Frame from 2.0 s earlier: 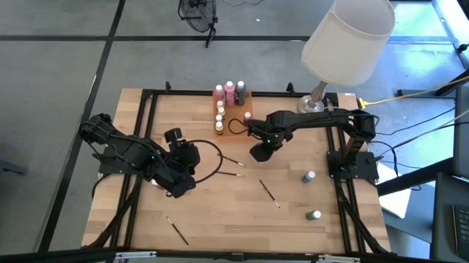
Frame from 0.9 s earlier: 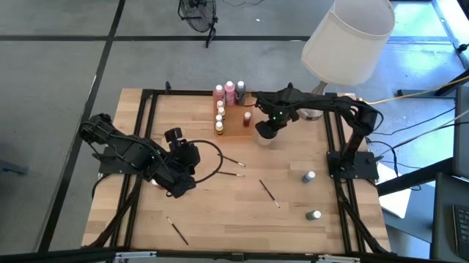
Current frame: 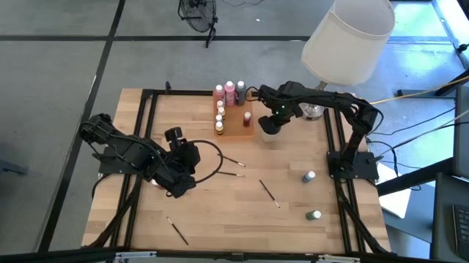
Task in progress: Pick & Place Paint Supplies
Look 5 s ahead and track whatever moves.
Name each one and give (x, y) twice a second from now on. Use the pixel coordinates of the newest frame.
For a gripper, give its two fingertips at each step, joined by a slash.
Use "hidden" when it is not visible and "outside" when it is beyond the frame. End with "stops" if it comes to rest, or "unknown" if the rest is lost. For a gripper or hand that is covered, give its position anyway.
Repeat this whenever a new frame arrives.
white cup: (270, 133) (273, 134) (274, 136) (278, 133) (278, 139) stops
robot's right gripper: (277, 127)/(278, 127) (281, 129)/(282, 129) (282, 130)/(282, 130) (286, 127)/(286, 127) (286, 133)/(287, 133) (286, 132)/(286, 132) (286, 135)/(287, 135) (285, 136)/(286, 136) (283, 137)/(287, 135) (282, 136)/(288, 133) (280, 131)/(286, 128)

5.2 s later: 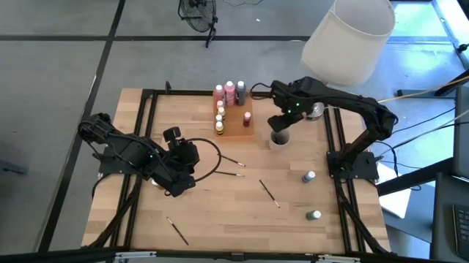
robot's left gripper: (195, 148)/(199, 159) (196, 148)/(199, 159) (194, 147)/(195, 158) (194, 150)/(193, 161) (193, 153)/(192, 165) (195, 162)/(194, 174) (196, 166)/(196, 178) stops
robot's right gripper: (282, 128)/(288, 125) (280, 128)/(285, 124) (284, 172)/(287, 167) (277, 198)/(283, 191) (278, 204)/(284, 197) (278, 210)/(283, 203) (278, 213)/(283, 207) (275, 211)/(280, 205) stops

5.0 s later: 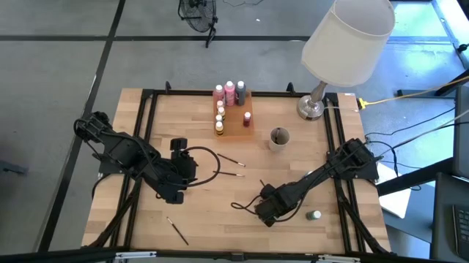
thin black paintbrush: (270, 194) (267, 195) (266, 196) (264, 196) (266, 194) (268, 190) (271, 169) (275, 150) (282, 143) (282, 138) (281, 139)
robot's left gripper: (198, 166)/(197, 178) (198, 166)/(197, 178) (198, 166)/(197, 178) (198, 166)/(197, 178) (197, 169)/(196, 181) (195, 175)/(193, 186) (193, 175)/(190, 187) (186, 160)/(183, 172) (184, 157)/(181, 168) (184, 155)/(181, 167) (185, 149)/(183, 161)
robot's right gripper: (278, 209)/(281, 206) (280, 208)/(280, 208) (279, 208)/(279, 208) (276, 209)/(276, 209) (281, 204)/(281, 204) (285, 201)/(285, 201) (285, 180)/(285, 180) (288, 161)/(288, 161) (298, 159)/(299, 159) (295, 146)/(295, 146) (297, 151)/(297, 151)

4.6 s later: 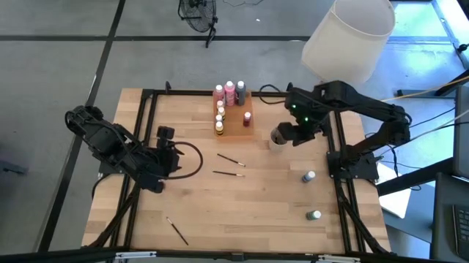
robot's left gripper: (184, 155)/(181, 167) (185, 149)/(184, 160) stops
robot's right gripper: (294, 146)/(294, 146) (297, 150)/(297, 150) (296, 146)/(296, 146) (297, 148)/(297, 148) (293, 146)/(293, 146) (293, 144)/(293, 144) (291, 140)/(291, 140) (285, 137)/(285, 137) (283, 136)/(284, 136) (281, 136)/(287, 135) (282, 129)/(290, 126)

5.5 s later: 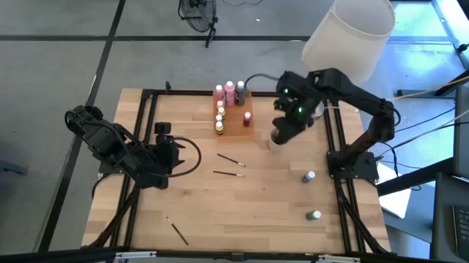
robot's left gripper: (185, 148)/(184, 160) (177, 166)/(175, 178) (163, 184)/(159, 196) (153, 193)/(154, 204) (150, 186)/(155, 195) (150, 178)/(154, 187) (153, 175)/(155, 184) stops
robot's right gripper: (277, 144)/(284, 141) (278, 166)/(284, 159) (269, 164)/(275, 157) (271, 174)/(275, 164) (269, 178)/(272, 167) (267, 181)/(269, 170) (263, 188)/(266, 177) (261, 186)/(264, 176) stops

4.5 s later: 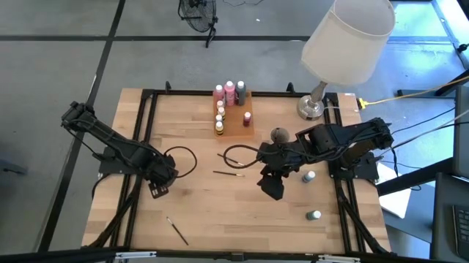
robot's left gripper: (155, 176)/(158, 185) (156, 175)/(159, 183) (155, 178)/(159, 186) (153, 177)/(157, 185) (155, 177)/(158, 185) (154, 177)/(157, 184) (154, 177)/(157, 185) (155, 180)/(158, 185) (156, 179)/(158, 184) (162, 166)/(164, 171) (184, 139)/(186, 145)
robot's right gripper: (258, 184)/(261, 174) (258, 184)/(261, 174) (258, 185)/(261, 174) (258, 184)/(261, 174) (258, 184)/(261, 174) (258, 184)/(261, 174) (258, 184)/(261, 174) (258, 184)/(261, 174) (258, 185)/(261, 175) (251, 204)/(251, 192) (251, 219)/(248, 206)

